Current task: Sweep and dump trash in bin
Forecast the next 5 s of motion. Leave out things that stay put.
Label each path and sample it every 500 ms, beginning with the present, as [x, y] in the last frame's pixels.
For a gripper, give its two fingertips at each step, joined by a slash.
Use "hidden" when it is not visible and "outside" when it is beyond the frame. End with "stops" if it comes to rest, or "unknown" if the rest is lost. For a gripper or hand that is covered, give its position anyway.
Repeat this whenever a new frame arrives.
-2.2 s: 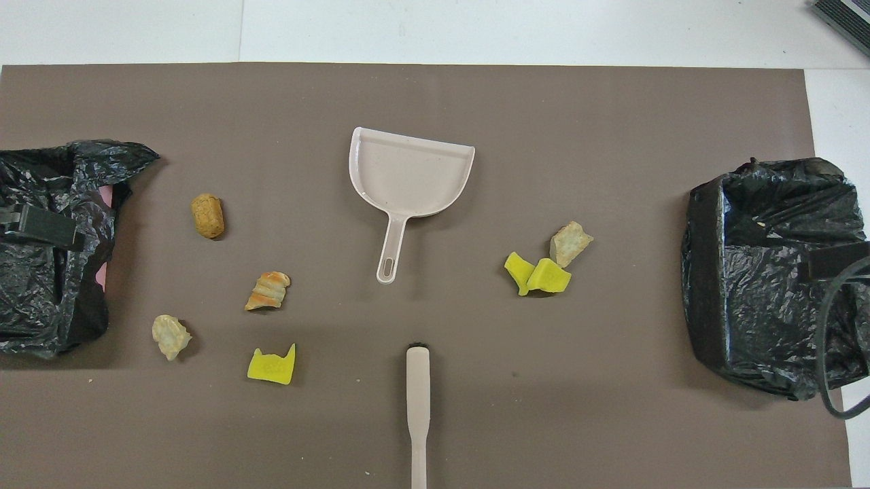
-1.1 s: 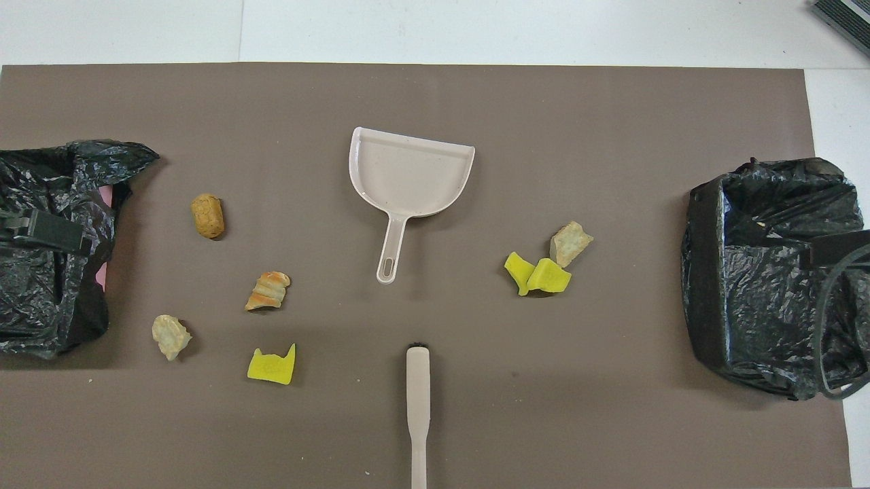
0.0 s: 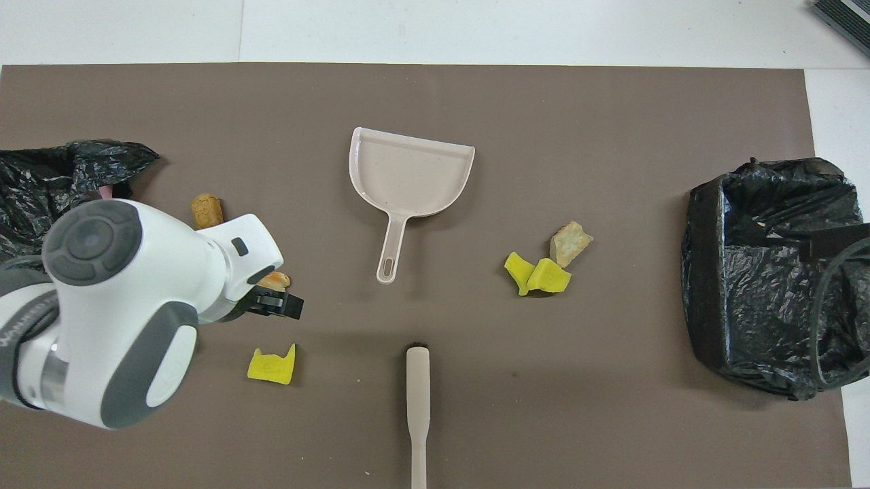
beige hand brush: [419, 422] [419, 422] [419, 422] [418, 423] [412, 426] [369, 409] [280, 372] [170, 345] [147, 379] [220, 381] [223, 349]
croissant with pale underside: hidden [170, 336] [170, 336] [170, 336] [170, 336] [170, 336] [170, 336] hidden [177, 335] [223, 329] [242, 329]
robot's left gripper: [286, 307]/[229, 296] [399, 387]/[346, 378] [444, 458]/[393, 446] [438, 465]/[404, 460] [417, 468]/[402, 466] [381, 449]/[365, 450] [302, 392]/[285, 397] [193, 365]/[177, 374] [167, 403]/[151, 413] [240, 410]/[224, 416] [245, 378]/[228, 384]
robot's right gripper: outside/[811, 250] outside/[824, 257] outside/[826, 257] outside/[827, 253] outside/[826, 253] outside/[822, 262] outside/[810, 273] [728, 235]/[655, 231] [537, 221]/[481, 210] [438, 249]/[388, 236] [426, 256]/[375, 247]

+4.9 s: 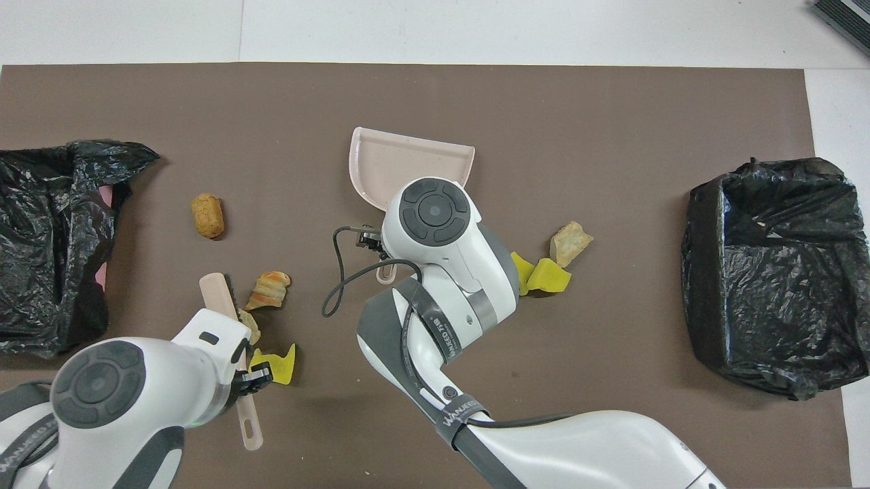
beige dustpan: [409, 183] [408, 185] [404, 177] [406, 200] [409, 259] [409, 314] [404, 325] stops
beige hand brush: [231, 356] [173, 328] [150, 304] [161, 258] [177, 245] [202, 277] [165, 284] [177, 291] [245, 301] [317, 330] [312, 335]
brown bread nugget: [208, 215] [208, 215] [208, 215] [208, 215] [218, 227] [240, 253] [241, 254] [241, 254] [293, 269] [372, 299] [417, 306]
orange striped croissant: [268, 291] [268, 291] [268, 291] [268, 291] [268, 291] [268, 291] [268, 291] [268, 291] [285, 308] [349, 331] [371, 338]
robot's left gripper: [252, 385]/[236, 391] [173, 358]/[157, 363] [159, 348]/[143, 348] [153, 288]/[137, 288] [164, 268]/[150, 263] [181, 312]/[170, 304] [146, 322]/[134, 315] [159, 327]/[147, 323] [239, 336]/[226, 330] [310, 362]/[297, 357] [315, 369]/[300, 367]
robot's right gripper: [428, 255]/[377, 245] [419, 263]/[378, 259] [412, 256]/[395, 255] [463, 260]/[445, 268] [504, 295]/[496, 313] [504, 320]/[501, 338] [494, 326]/[492, 344] stops

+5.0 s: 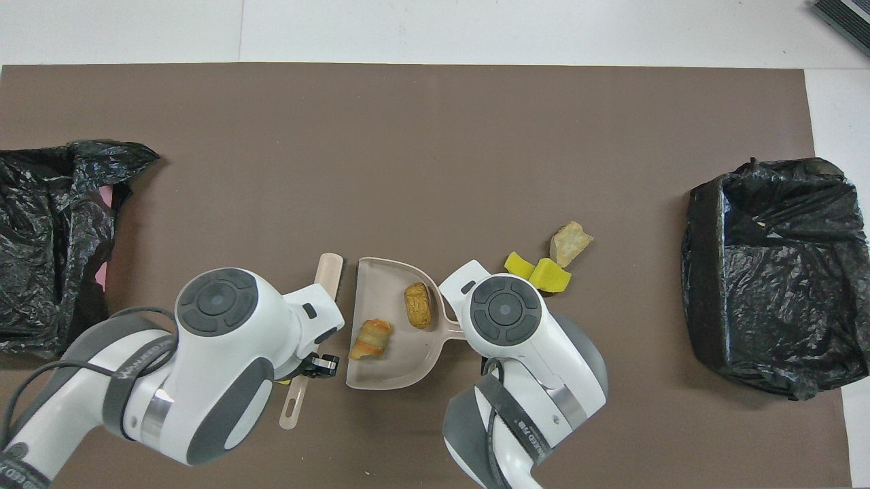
beige dustpan: [402, 323] [402, 323] [402, 323] [402, 323] [402, 323] [402, 323] [402, 323] [402, 323] [402, 323] [434, 304] [592, 284]
beige hand brush: [311, 336] [247, 363] [220, 415] [275, 394] [343, 369] [343, 347] [309, 318] [315, 327] [321, 330] [288, 324] [328, 358]
brown bread nugget: [417, 306] [417, 306] [417, 306] [417, 306] [419, 304] [421, 301] [421, 300] [422, 302] [425, 309] [458, 289] [616, 273]
orange striped croissant: [371, 338] [371, 338] [371, 338] [372, 339] [396, 344] [417, 343] [416, 342] [416, 343] [414, 344] [445, 325] [595, 310]
croissant with pale underside: hidden hidden [241, 329] [270, 315] [343, 280] [359, 276] [359, 276] [364, 278] [389, 289] [422, 269] [575, 248]
notched yellow sponge piece: [272, 365] [272, 365] [272, 365] [303, 358] [369, 353] [393, 350] [386, 345] [386, 345] [385, 345] [415, 325] [562, 307]
robot's left gripper: [313, 369]/[298, 367] [267, 390]/[250, 397] [245, 435]/[231, 444] [299, 421]/[285, 428] [359, 397]/[346, 400] [379, 396]/[365, 396] [308, 350]/[293, 350] [327, 367]/[314, 363] [331, 369]/[317, 366] [290, 356]/[276, 356] [344, 388]/[329, 390]
robot's right gripper: [494, 324]/[492, 342] [494, 324]/[492, 342] [494, 324]/[492, 342] [494, 324]/[492, 342] [494, 324]/[492, 342] [494, 324]/[492, 342] [494, 324]/[492, 342] [494, 324]/[492, 342] [494, 324]/[492, 342] [526, 307]/[524, 326] [685, 281]/[682, 303]

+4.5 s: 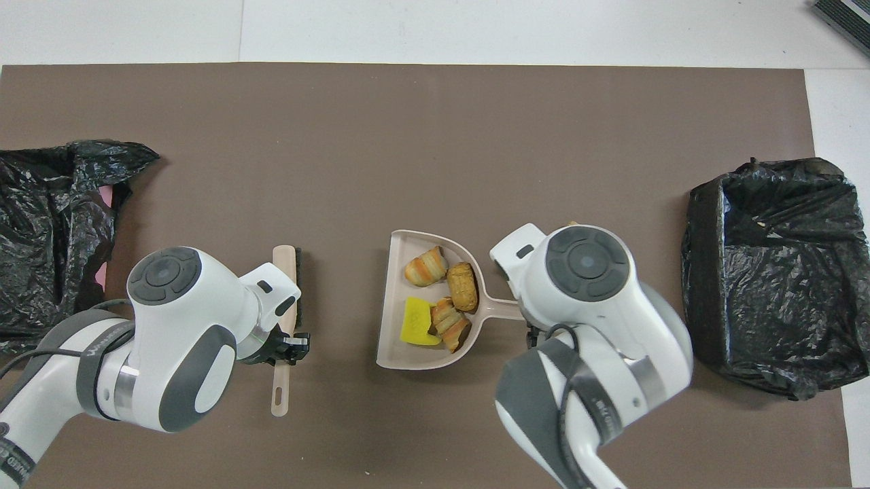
beige dustpan: [438, 302] [608, 282] [778, 262] [866, 295] [860, 294] [859, 297] [844, 277] [743, 206] [584, 167] [460, 155] [396, 166]
beige hand brush: [284, 323] [332, 362] [380, 401] stops
brown bread nugget: [462, 287] [632, 272] [801, 257] [866, 286] [802, 291] [771, 291] [769, 291] [769, 291] hidden [769, 291] [769, 291]
orange striped croissant: [449, 323] [610, 309] [771, 295] [842, 321] [777, 324] [770, 332] [771, 333] [771, 333] hidden [771, 333] [771, 333]
croissant with pale underside: [426, 266] [591, 246] [756, 226] [826, 254] [775, 260] [746, 258] [744, 258] hidden hidden [744, 258] [744, 258]
notched yellow sponge piece: [419, 323] [577, 305] [735, 287] [807, 314] [753, 320] [749, 335] [749, 337] [749, 337] hidden [749, 337] [749, 337]
robot's left gripper: [291, 356]/[277, 357] [350, 393]/[336, 395] [392, 435]/[377, 436] [398, 407]/[352, 417] [347, 327]/[295, 340] [228, 260]/[171, 268] [129, 225]/[64, 227] [90, 219]/[16, 218] [86, 220]/[12, 217] stops
robot's right gripper: [536, 303]/[534, 322] [707, 283]/[704, 304] outside outside outside outside outside [867, 255]/[849, 276] [619, 254]/[598, 261] [466, 233]/[447, 233] [395, 243]/[378, 241]

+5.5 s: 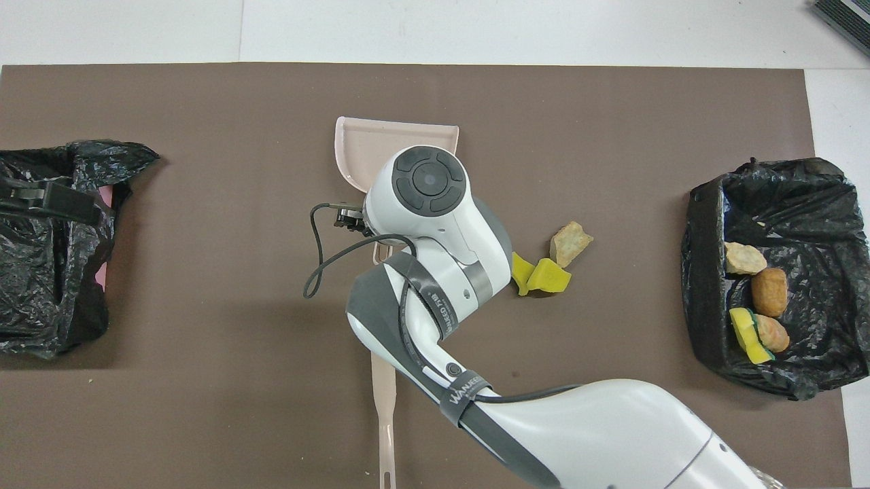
beige dustpan: [394, 167] [394, 167] [394, 167] [394, 167] [394, 167] [395, 167] [392, 162] [374, 155] [361, 186] [376, 247] [416, 307]
beige hand brush: [385, 401] [385, 401] [385, 401] [385, 401] [389, 403] [450, 380] [524, 344] [604, 297] [615, 293] [601, 297] [612, 276]
thick yellow sponge piece: [548, 277] [548, 277] [548, 277] [548, 277] [548, 277] [548, 277] [548, 277] [548, 277] [545, 280] [538, 284] [530, 285]
pale pastry wedge: [570, 243] [570, 243] [570, 243] [570, 243] [570, 243] [570, 243] [570, 243] [570, 243] [564, 247] [551, 252] [540, 250]
robot's left gripper: [91, 215]/[17, 211] [167, 192]/[99, 183] [272, 177]/[211, 171] [360, 191]/[307, 185] [405, 227]/[355, 222] [399, 235]/[366, 231] [393, 237]/[376, 235] [358, 225]/[341, 220] [283, 243]/[270, 229] [288, 285]/[283, 268] [333, 328]/[330, 310]
robot's right gripper: [405, 233]/[356, 225] [428, 304]/[368, 303] [425, 421]/[369, 422] [424, 449]/[371, 453] [410, 450]/[389, 452] [435, 439]/[420, 440] [551, 390]/[534, 391] [638, 331]/[621, 334] [641, 333]/[626, 338] [607, 343]/[592, 347] [641, 312]/[625, 316]

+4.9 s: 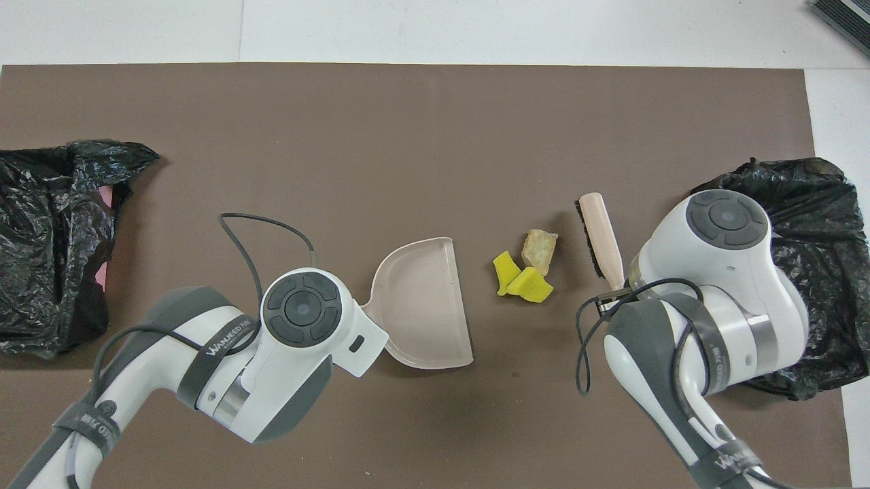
beige dustpan: [415, 307] [427, 307] [429, 301] [436, 301] [441, 298] [440, 288] [430, 267] [371, 224] [277, 184] [155, 189] [43, 235]
beige hand brush: [614, 274] [595, 288] [559, 301] [531, 310] [509, 313] [506, 323] [534, 321] [534, 326] [470, 365] [431, 398] [430, 394]
small yellow sponge piece: [506, 272] [504, 272] [484, 270] [466, 280] [442, 287] [415, 285] [407, 272] [350, 229] [255, 190] [133, 193] [16, 232]
thick yellow sponge piece: [530, 285] [528, 285] [503, 289] [484, 300] [464, 306] [442, 304] [435, 290] [379, 250] [287, 213] [162, 220] [41, 265]
pale pastry wedge: [540, 250] [538, 250] [512, 255] [487, 262] [466, 265] [444, 264] [434, 252] [380, 209] [290, 167] [172, 172] [61, 217]
robot's left gripper: [329, 326]/[327, 308] [343, 333]/[339, 316] [349, 337]/[343, 321] [357, 339]/[351, 323] [361, 334]/[356, 318] [365, 328]/[360, 312] [353, 312]/[347, 296] [285, 262]/[279, 246] [173, 218]/[168, 199] [40, 221]/[37, 201] outside
robot's right gripper: [635, 313]/[620, 316] [620, 327]/[606, 332] [581, 339]/[568, 343] [551, 348]/[538, 352] [528, 351]/[515, 355] [522, 367]/[509, 371] [557, 367]/[544, 371] [561, 371]/[546, 375] [481, 420]/[465, 421] [443, 450]/[427, 451] [440, 440]/[426, 440]

